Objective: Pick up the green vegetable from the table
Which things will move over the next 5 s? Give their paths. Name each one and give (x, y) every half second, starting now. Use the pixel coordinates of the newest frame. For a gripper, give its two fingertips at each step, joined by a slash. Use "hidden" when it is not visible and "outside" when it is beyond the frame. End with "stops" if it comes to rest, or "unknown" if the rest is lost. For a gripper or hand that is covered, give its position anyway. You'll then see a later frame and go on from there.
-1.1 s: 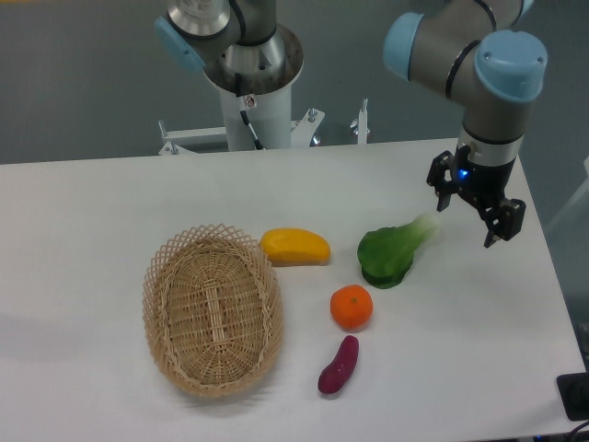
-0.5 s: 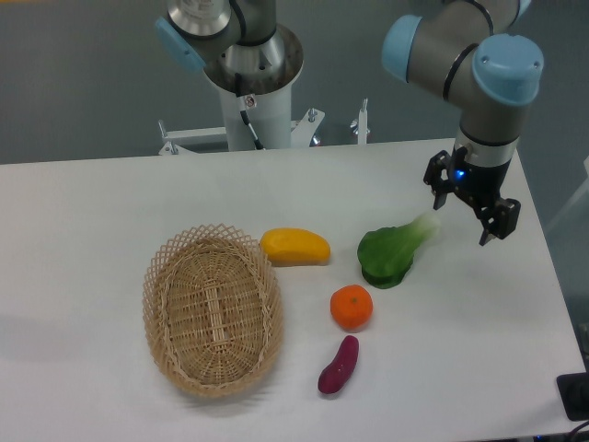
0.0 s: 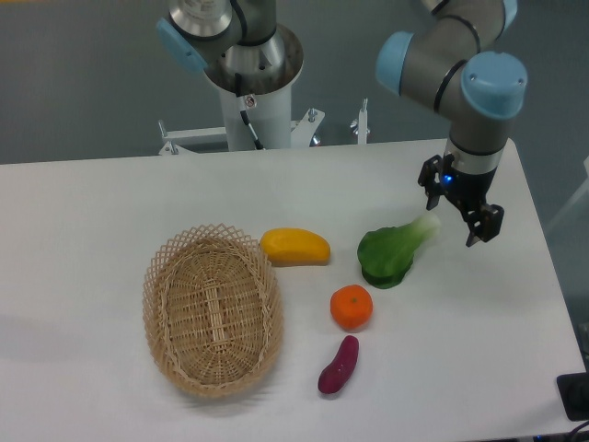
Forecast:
green leafy bok choy: (394, 251) (394, 251) (394, 251) (394, 251) (394, 252) (397, 253) (401, 256) (403, 262) (390, 280) (352, 310) (338, 321)
gripper: (470, 241)/(433, 207) (454, 244)/(423, 210) (440, 239)/(410, 207) (436, 240)/(407, 208) (438, 240)/(410, 213) (432, 235)/(420, 224) (448, 230)/(436, 219) (452, 230)/(438, 220) (425, 255)/(408, 246) (382, 286)/(365, 276) (375, 293)/(358, 283)

